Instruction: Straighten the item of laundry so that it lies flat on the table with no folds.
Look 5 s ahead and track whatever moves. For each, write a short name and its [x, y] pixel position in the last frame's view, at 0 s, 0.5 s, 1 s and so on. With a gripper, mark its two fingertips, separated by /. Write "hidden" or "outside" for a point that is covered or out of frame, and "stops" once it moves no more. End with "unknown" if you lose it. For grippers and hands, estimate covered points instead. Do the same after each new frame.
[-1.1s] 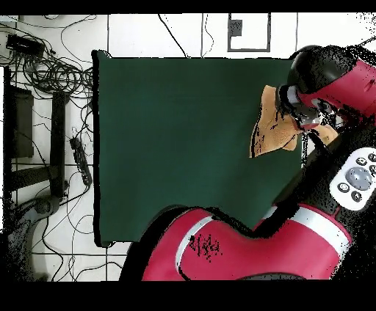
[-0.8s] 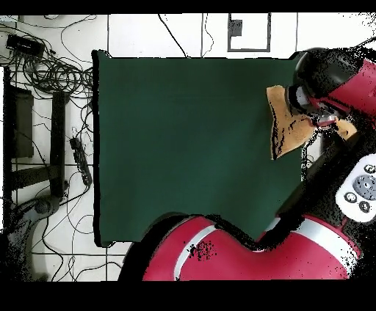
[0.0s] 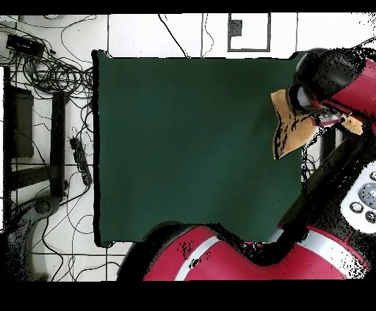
tan cloth towel: [308, 121] [278, 120] [265, 121] [244, 126] [226, 136] [246, 127] [291, 112] [282, 120] [269, 122] [259, 120] [242, 124]
gripper: [321, 114]/[321, 115] [294, 112]/[294, 113] [280, 110]/[280, 110] [255, 118]/[255, 118] [233, 136]/[233, 137] [257, 119]/[257, 120] [313, 103]/[313, 104] [295, 121]/[295, 121] [280, 116]/[280, 117] [273, 115]/[273, 115] [253, 117]/[253, 118]

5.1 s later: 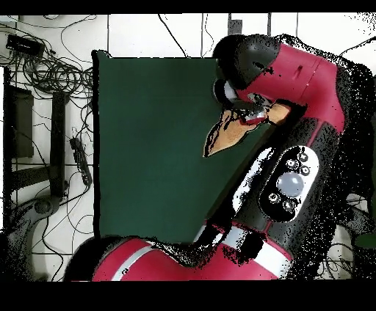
tan cloth towel: [240, 124] [217, 128] [198, 130] [190, 128] [192, 124] stops
gripper: [248, 118]/[248, 118] [223, 122]/[223, 122] [220, 116]/[223, 129] [225, 116]/[227, 129] [277, 98]/[279, 113] [327, 103]/[328, 118] [312, 98]/[314, 113] [271, 92]/[274, 107] [244, 95]/[247, 110] [231, 94]/[234, 109] [219, 91]/[221, 105]

